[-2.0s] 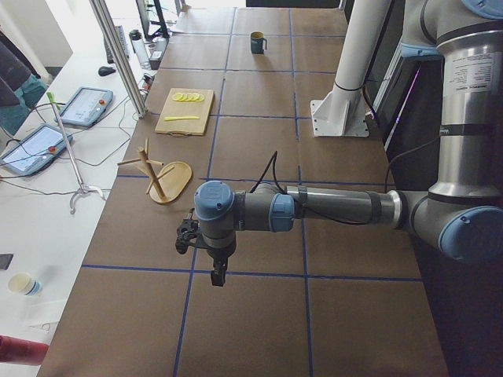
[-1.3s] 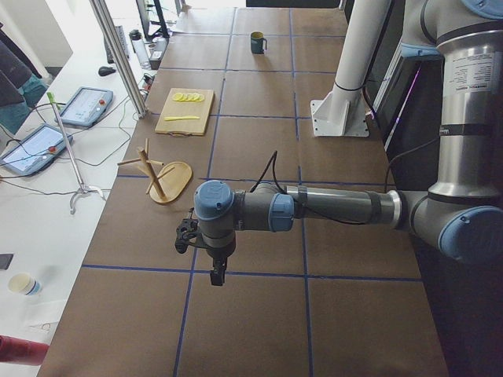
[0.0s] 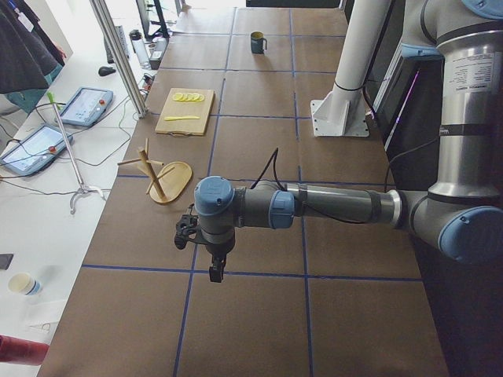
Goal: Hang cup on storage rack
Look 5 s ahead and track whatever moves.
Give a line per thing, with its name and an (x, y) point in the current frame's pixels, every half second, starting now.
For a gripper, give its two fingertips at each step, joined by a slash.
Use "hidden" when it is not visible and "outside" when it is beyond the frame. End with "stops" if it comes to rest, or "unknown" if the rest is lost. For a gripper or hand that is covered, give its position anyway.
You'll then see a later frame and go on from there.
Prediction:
dark teal cup: (258, 42) (258, 42) (258, 42) (257, 42) (257, 42) (255, 43) (248, 47) (241, 51) (237, 61) (241, 84) (244, 107)
robot's left gripper: (220, 278)/(226, 249) (220, 279)/(226, 250) (219, 278)/(225, 249) (218, 277)/(224, 249) (216, 277)/(222, 248) (215, 276)/(222, 248) (215, 276)/(221, 247) (215, 275)/(221, 247) (210, 270)/(218, 242) stops
robot's right gripper: (250, 3)/outside (250, 15)/(251, 10) (252, 28)/(253, 22) (256, 36)/(256, 29) (256, 37)/(257, 32) (256, 35)/(256, 35) (249, 28)/(249, 28) (236, 32)/(236, 32) (239, 57)/(239, 57) (244, 82)/(244, 81) (248, 100)/(249, 99)

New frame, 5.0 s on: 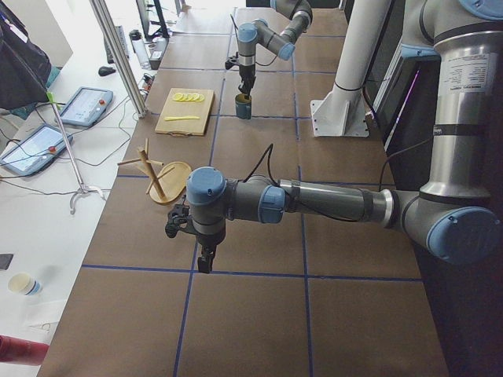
robot's left gripper: (209, 269)/(217, 241) (209, 269)/(217, 242) (209, 271)/(218, 243) (204, 261)/(212, 234) (209, 211)/(218, 189) (228, 175)/(235, 156) (228, 143)/(237, 126) (234, 123)/(246, 109) (242, 117)/(256, 105) (249, 118)/(264, 109) (248, 121)/(262, 112)
robot's right gripper: (248, 100)/(249, 99) (250, 101)/(251, 101) (251, 100)/(252, 99) (248, 99)/(256, 92) (245, 90)/(255, 82) (240, 79)/(250, 72) (235, 59)/(241, 51) (232, 40)/(234, 31) (231, 24)/(230, 15) (232, 17)/(230, 9) (232, 15)/(230, 8)

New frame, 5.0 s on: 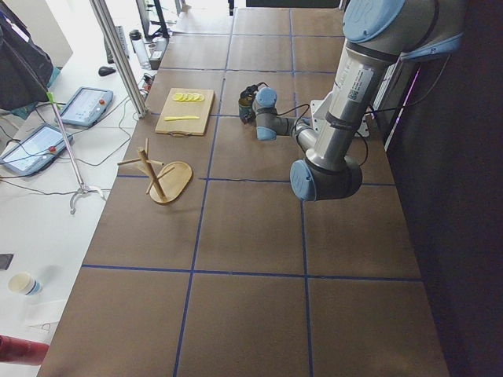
dark teal cup: (247, 109) (246, 105) (245, 100) (242, 96) (224, 90) (208, 87) (194, 87) (181, 89) (173, 99) (165, 109) (159, 117)
robot's left gripper: (248, 121)/(262, 112) (247, 121)/(258, 113) (252, 117)/(255, 114) (251, 107)/(254, 105) (235, 100)/(238, 96) (217, 94)/(217, 89) (203, 87)/(203, 82) (191, 82)/(189, 78) (179, 86)/(176, 82) (174, 102)/(172, 99) (172, 109)/(170, 106)
robot's right gripper: (232, 15)/(230, 8) (232, 14)/(230, 7) (232, 14)/(230, 7) (230, 11)/(229, 4) (230, 3)/outside outside stops

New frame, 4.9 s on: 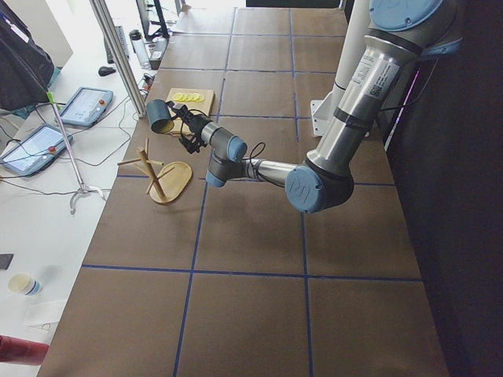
dark teal cup: (160, 116) (157, 120) (153, 123) (151, 126) (148, 126) (145, 126) (142, 129) (142, 134) (143, 139) (144, 141) (145, 143)
robot's left gripper: (173, 107)/(171, 104) (170, 112)/(168, 109) (166, 116)/(164, 113) (163, 118)/(161, 115) (160, 116)/(158, 113) (156, 118)/(154, 115) (153, 121)/(151, 117) (153, 124)/(150, 121) (155, 130)/(152, 127) stops

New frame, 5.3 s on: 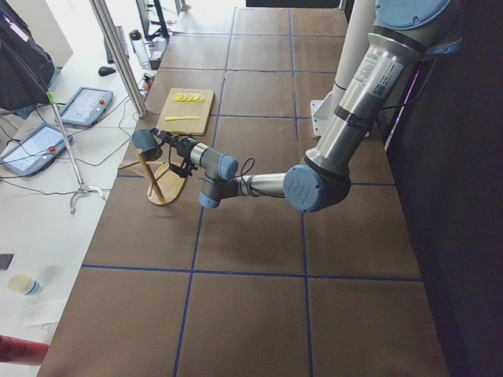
robot's left gripper: (158, 134)/(155, 132) (158, 135)/(155, 133) (161, 140)/(155, 136) (162, 140)/(155, 135) (171, 140)/(159, 131) (184, 139)/(170, 129) (177, 154)/(165, 133) (183, 197)/(181, 169) (184, 225)/(189, 197) (184, 239)/(192, 212) (206, 275)/(215, 247)

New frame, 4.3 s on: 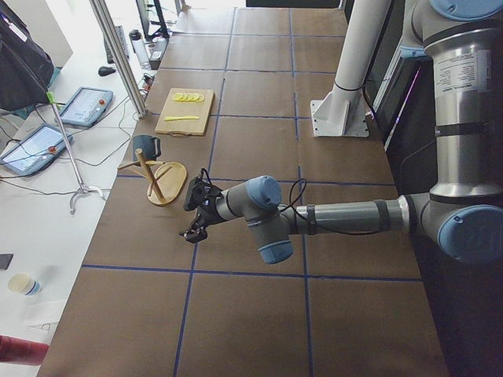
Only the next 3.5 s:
robot's left gripper: (181, 231)/(188, 204) (194, 258)/(203, 231) (221, 285)/(229, 257) (234, 284)/(241, 257) (237, 285)/(245, 256) (232, 286)/(240, 257) stops

